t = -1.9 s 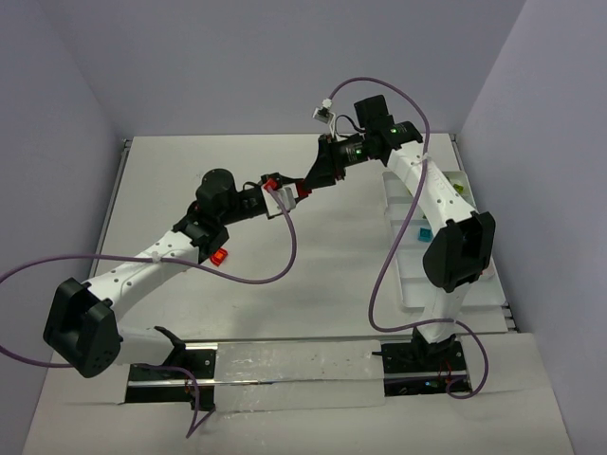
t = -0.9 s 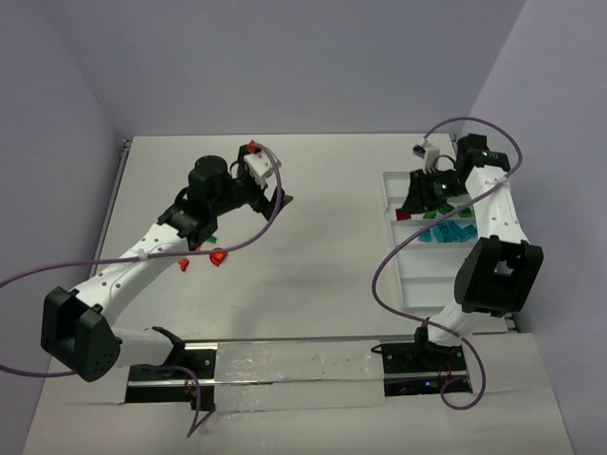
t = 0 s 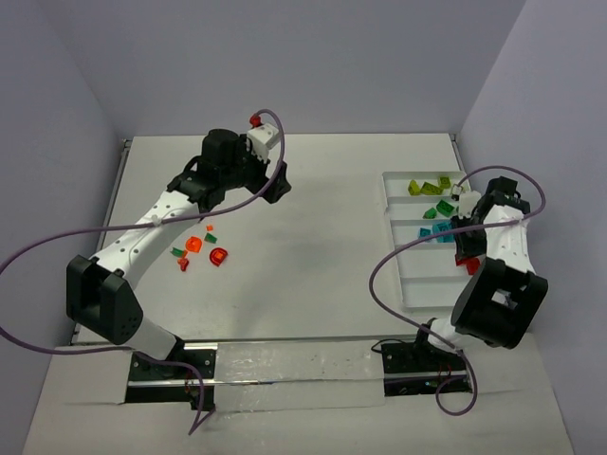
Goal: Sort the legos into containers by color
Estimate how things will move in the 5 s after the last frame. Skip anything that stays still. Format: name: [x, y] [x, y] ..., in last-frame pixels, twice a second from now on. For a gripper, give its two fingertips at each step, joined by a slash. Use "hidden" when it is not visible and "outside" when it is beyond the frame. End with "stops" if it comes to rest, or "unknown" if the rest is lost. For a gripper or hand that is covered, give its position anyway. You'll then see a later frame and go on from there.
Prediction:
robot's left gripper: [267, 169]/[290, 186] [268, 168]/[291, 184] [268, 168]/[292, 183] [269, 167]/[293, 182] [269, 167]/[293, 182] [242, 160]/[268, 168] [191, 188]/[219, 187] [184, 226]/[208, 231] [176, 238]/[190, 245] [161, 233]/[164, 248] [169, 239]/[169, 256]
robot's right gripper: [459, 258]/[467, 257] [461, 257]/[468, 256] [463, 253]/[471, 252] [465, 251]/[473, 250] [463, 252]/[480, 250] [458, 224]/[487, 221] [430, 201]/[463, 193] [413, 209]/[442, 205] [385, 228]/[411, 220] [380, 230]/[405, 222] [376, 230]/[400, 223]

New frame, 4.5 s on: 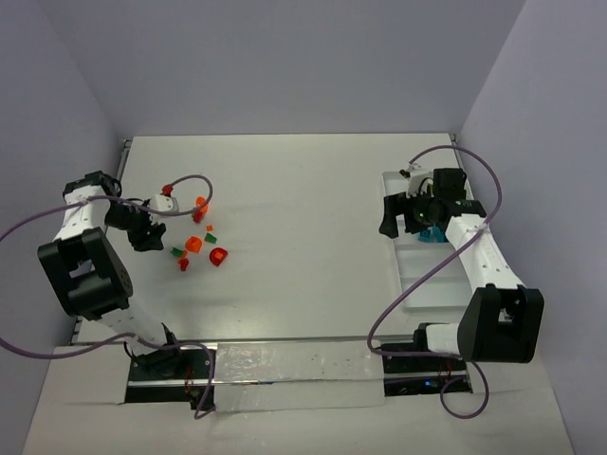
small green lego brick: [177, 252] [177, 253] [177, 253] [177, 253] [211, 238] [245, 222] [276, 224] [298, 238] [309, 242] [312, 246] [314, 249]
small flat orange lego piece: [184, 254] [184, 254] [184, 254] [184, 254] [218, 237] [251, 220] [282, 221] [304, 235] [315, 240] [318, 243] [319, 246]
robot's left gripper: [161, 233]/[164, 248] [169, 239]/[169, 256] [177, 245]/[175, 259] [178, 250]/[177, 259] [179, 255]/[179, 259] [225, 210]/[226, 214] [275, 222]/[275, 226] [298, 242]/[299, 248] [310, 241]/[311, 247] [311, 245]/[311, 251] [314, 249]/[314, 255]
robot's right gripper: [380, 230]/[405, 222] [376, 230]/[400, 223] [375, 230]/[400, 223] [375, 231]/[399, 224] [374, 231]/[398, 224] [363, 224]/[384, 215] [350, 225]/[355, 223] [339, 240]/[338, 238] [328, 244]/[325, 241] [324, 250]/[320, 247] [322, 252]/[319, 249]

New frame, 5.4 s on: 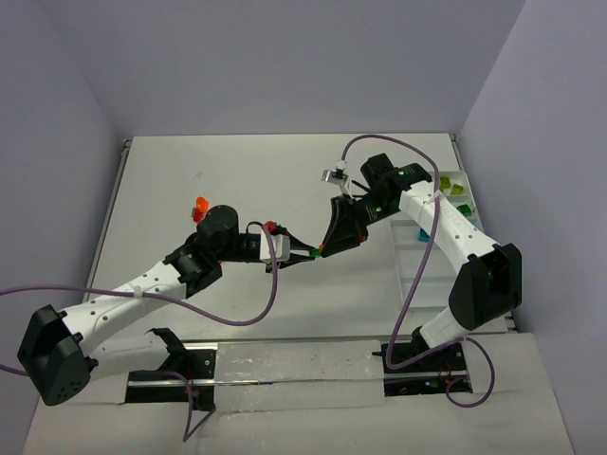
small green lego brick: [315, 252] [313, 251] [301, 236] [293, 222] [291, 219] [293, 219] [295, 220] [295, 220] [301, 226] [306, 232] [304, 226]
small flat orange lego piece: [321, 248] [322, 249] [332, 241] [353, 232] hidden hidden hidden hidden hidden [476, 292] hidden
robot's left gripper: [315, 250]/[315, 256] [313, 250]/[314, 256] [301, 235]/[302, 242] [290, 216]/[292, 220] [289, 223]/[292, 226] [291, 222]/[294, 224] [292, 223]/[295, 225] [293, 223]/[295, 225] [301, 233]/[303, 236] [304, 234]/[307, 238] [305, 229]/[308, 234]
robot's right gripper: [320, 254]/[319, 252] [320, 255]/[319, 254] [329, 241]/[328, 240] [366, 233]/[366, 232] [422, 245]/[423, 245] [475, 268]/[477, 268] [486, 287]/[487, 287] [478, 293]/[490, 292] [451, 237]/[463, 234] [361, 219]/[367, 217] [325, 225]/[329, 225]

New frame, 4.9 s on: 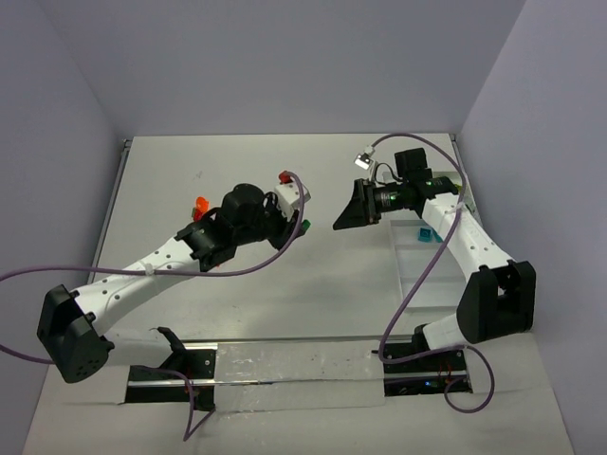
small green lego brick: [304, 226] hidden hidden hidden [420, 212] [425, 213] [423, 208] stops
robot's left gripper: [302, 227]/[305, 231] [307, 231]/[310, 236] [310, 234]/[313, 238] [299, 222]/[317, 248] [254, 199]/[278, 216] [224, 201]/[251, 208] [198, 200]/[227, 202] [172, 214]/[200, 214] [166, 244]/[179, 247] [163, 260]/[168, 266] [172, 262]/[175, 271]
robot's right gripper: [333, 226]/[337, 225] [316, 228]/[319, 228] [308, 233]/[311, 233] [313, 234]/[314, 234] [407, 207]/[409, 207] [427, 205]/[430, 205] [423, 205]/[426, 205] [414, 201]/[428, 201] [389, 189]/[413, 187] [379, 196]/[402, 193] [379, 198]/[402, 195]

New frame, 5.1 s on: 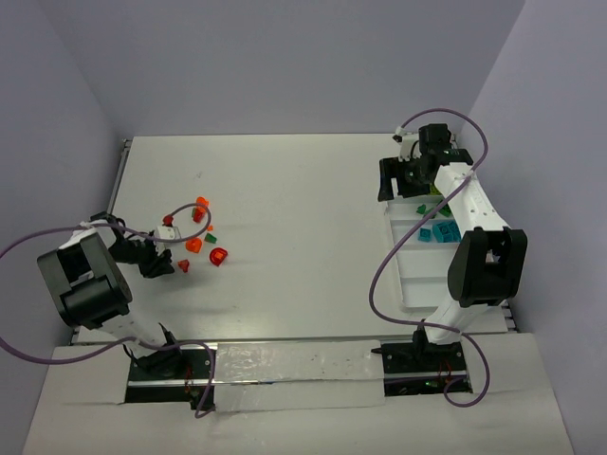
narrow red lego brick: [185, 265] [186, 265] [190, 260] [199, 233] [254, 231] [276, 228] [285, 236] [285, 237] [351, 231] [417, 226] [454, 249]
tiny orange lego stud: [180, 264] [181, 264] [183, 264] hidden [258, 228] [271, 227] hidden hidden hidden hidden hidden
robot's left gripper: [172, 262]/[175, 270] [180, 259]/[181, 269] [185, 264]/[185, 266] [189, 234]/[190, 236] [253, 226]/[254, 227] [272, 226]/[273, 228] [281, 233]/[281, 234] [279, 231]/[279, 232] [267, 238]/[267, 239] [270, 231]/[271, 232] [276, 231]/[277, 232]
robot's right gripper: [379, 199]/[402, 196] [380, 200]/[403, 197] [379, 201]/[402, 197] [358, 198]/[378, 197] [314, 201]/[327, 200] [286, 226]/[294, 224] [278, 230]/[281, 231] [279, 230]/[280, 230] [314, 215]/[315, 215] [418, 223]/[423, 222] [451, 245]/[456, 244]

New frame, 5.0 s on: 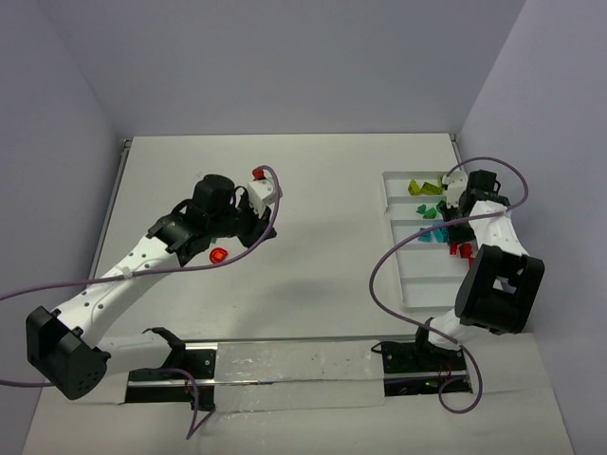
tiny orange lego stud: hidden hidden [292, 236] hidden [301, 211] hidden hidden hidden [305, 207] hidden hidden
robot's left gripper: [275, 231]/[276, 233] [284, 226]/[285, 227] [293, 235]/[294, 236] [295, 201]/[295, 200] [300, 208]/[301, 207] [301, 210]/[301, 208] [301, 209]/[301, 208] [300, 209]/[300, 207] [290, 219]/[292, 189] [254, 193]/[269, 179] [251, 208]/[276, 216]
robot's right gripper: [450, 243]/[455, 243] [454, 253]/[463, 251] [441, 227]/[463, 224] [363, 208]/[372, 199] [317, 206]/[321, 195] [300, 211]/[304, 199] [297, 211]/[300, 203] [296, 211]/[296, 209] [299, 208]/[300, 206] [371, 227]/[372, 225] [449, 282]/[452, 281]

